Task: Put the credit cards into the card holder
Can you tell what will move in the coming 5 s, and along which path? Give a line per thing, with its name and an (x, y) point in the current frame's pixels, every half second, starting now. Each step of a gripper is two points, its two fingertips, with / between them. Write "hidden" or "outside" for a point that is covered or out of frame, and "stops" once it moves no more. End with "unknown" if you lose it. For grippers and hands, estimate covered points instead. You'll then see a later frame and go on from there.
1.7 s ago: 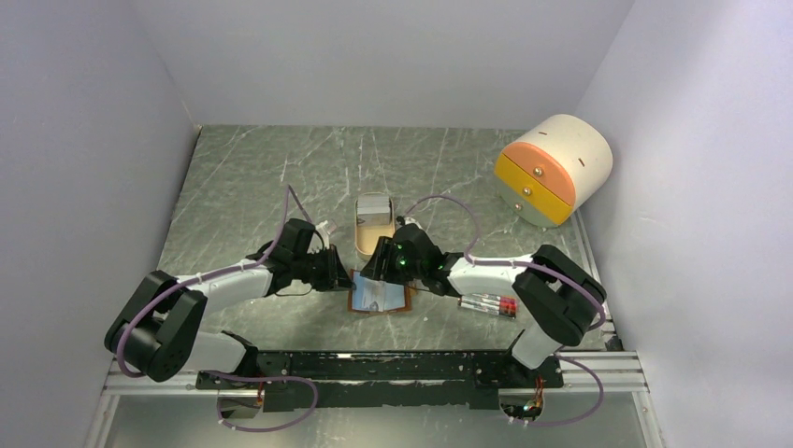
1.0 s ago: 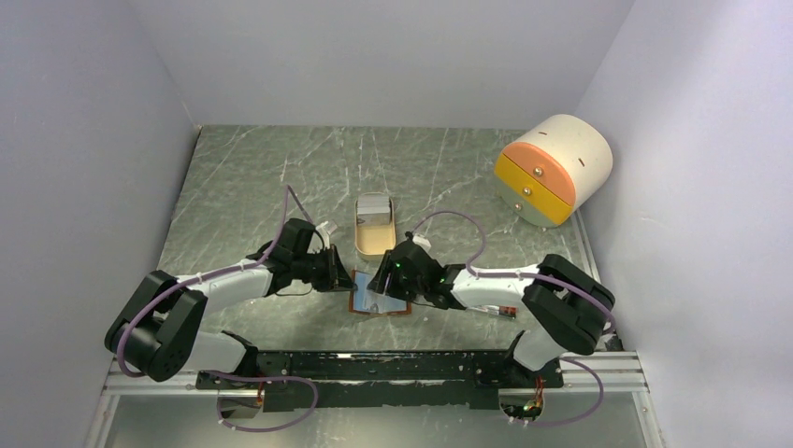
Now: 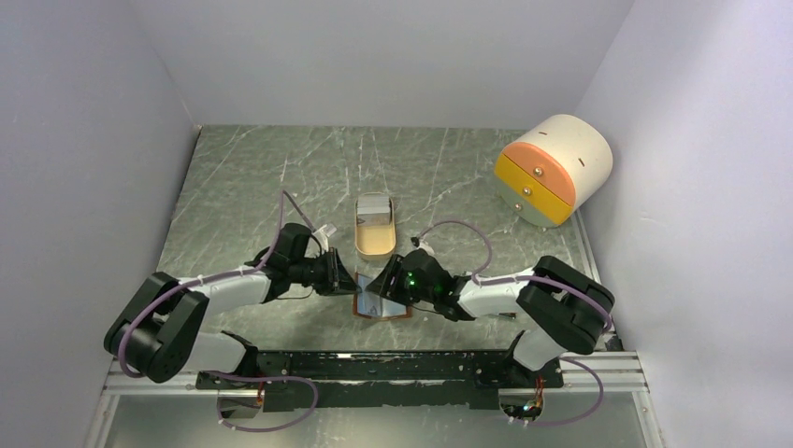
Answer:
robot's right gripper: (367, 288)/(380, 293) (366, 288)/(377, 294) (366, 287)/(379, 293) (365, 285)/(380, 288) (359, 291)/(375, 294) (354, 296)/(371, 298) (360, 293)/(375, 294) (370, 294)/(388, 295) (377, 291)/(396, 291) (374, 283)/(394, 283) (353, 293)/(370, 293)

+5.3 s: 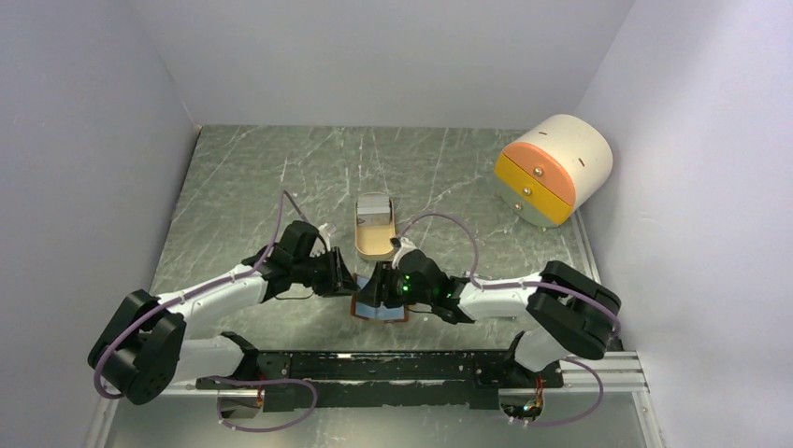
silver credit card: hidden hidden hidden hidden hidden hidden hidden hidden hidden (373, 257) (380, 289)
robot's right gripper: (356, 297)/(368, 297) (366, 254)/(389, 249) (377, 231)/(396, 210) (369, 223)/(378, 197) (371, 218)/(378, 194) (373, 211)/(377, 196) (375, 204)/(376, 200) (376, 207)/(376, 206) (373, 207)/(373, 207) (382, 263)/(382, 263) (383, 288)/(383, 288)

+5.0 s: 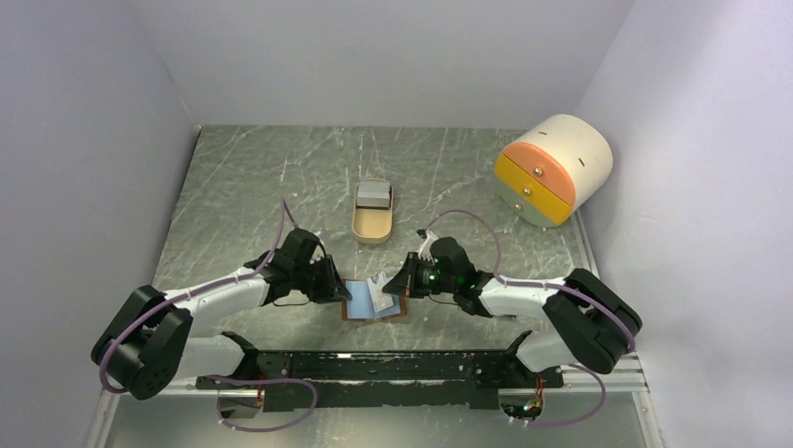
silver credit card: (380, 292) (379, 295) (377, 299) (376, 300) (375, 301) (374, 302) (376, 304) (381, 304) (389, 304) (394, 303) (395, 304)
robot's right gripper: (384, 289)/(384, 289) (383, 294)/(384, 294) (379, 298)/(379, 298) (377, 299)/(380, 301) (380, 298)/(380, 298) (376, 300)/(376, 300) (372, 305)/(376, 306) (374, 300)/(381, 303) (381, 299)/(391, 302) stops

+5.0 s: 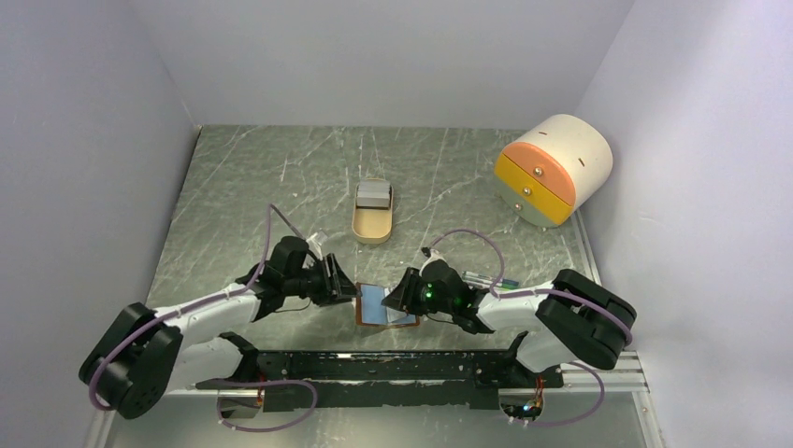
robot's right gripper: (383, 302)/(390, 304) (384, 299)/(395, 301) (398, 298)/(401, 299) (399, 302)/(399, 302) (395, 301)/(395, 301) (393, 301)/(393, 301) (390, 300)/(390, 300) (388, 304)/(389, 304) (385, 305)/(389, 308) stops

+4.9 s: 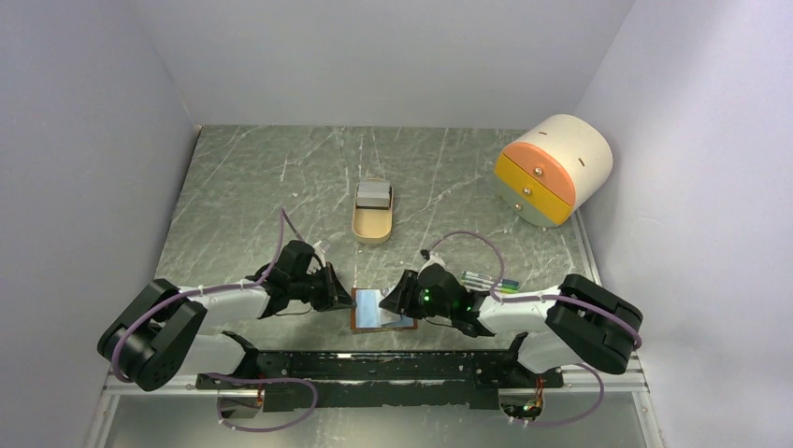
robot's right gripper: (381, 304)/(391, 306) (379, 305)/(391, 307) (383, 305)/(395, 306) (384, 307)/(397, 307) (377, 311)/(389, 311) (369, 311)/(381, 311) (376, 312)/(389, 311) (368, 314)/(381, 313) (369, 313)/(383, 312) (371, 308)/(382, 308) (376, 311)/(385, 311)

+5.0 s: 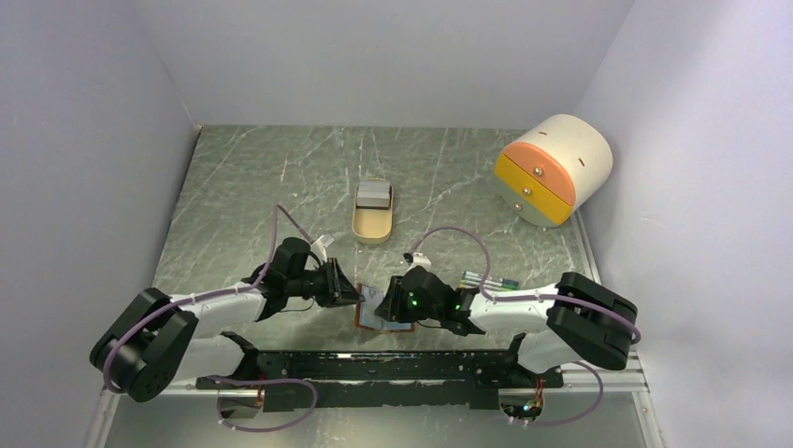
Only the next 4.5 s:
robot's right gripper: (376, 311)/(385, 311) (372, 309)/(381, 309) (368, 303)/(383, 305) (357, 301)/(370, 303) (364, 302)/(378, 304) (377, 297)/(394, 298) (379, 289)/(386, 288) (367, 299)/(375, 299) (365, 234)/(380, 228) (367, 208)/(381, 191)

